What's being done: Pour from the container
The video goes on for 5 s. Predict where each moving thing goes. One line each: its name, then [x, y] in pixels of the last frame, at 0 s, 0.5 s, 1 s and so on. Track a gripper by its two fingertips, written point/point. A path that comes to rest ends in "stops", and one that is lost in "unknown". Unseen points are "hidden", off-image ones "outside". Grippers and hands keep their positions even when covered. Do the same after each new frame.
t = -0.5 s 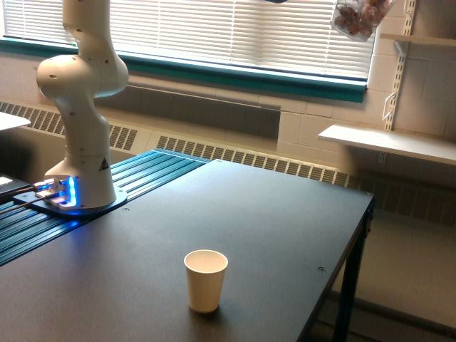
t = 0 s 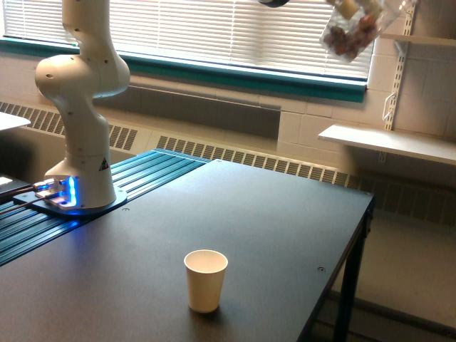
clear plastic cup: [362, 21] [306, 60] [249, 99] [237, 146] [248, 175] [237, 189] [221, 194] [202, 199] [198, 212] [203, 215] [205, 215]
red wrapped candies: [349, 38] [289, 76] [228, 114] [228, 154] [239, 177] [229, 188] [213, 191] [196, 197] [193, 216] [199, 226] [204, 238]
gripper: [359, 12]/[362, 12] [311, 43]/[314, 42] [243, 94]/[248, 94] [230, 144]/[235, 143] [241, 171]/[245, 170] [233, 183]/[237, 183] [218, 188]/[222, 188] [193, 187]/[197, 187] [193, 204]/[197, 203] [199, 205]/[204, 204] [199, 204]/[203, 203]

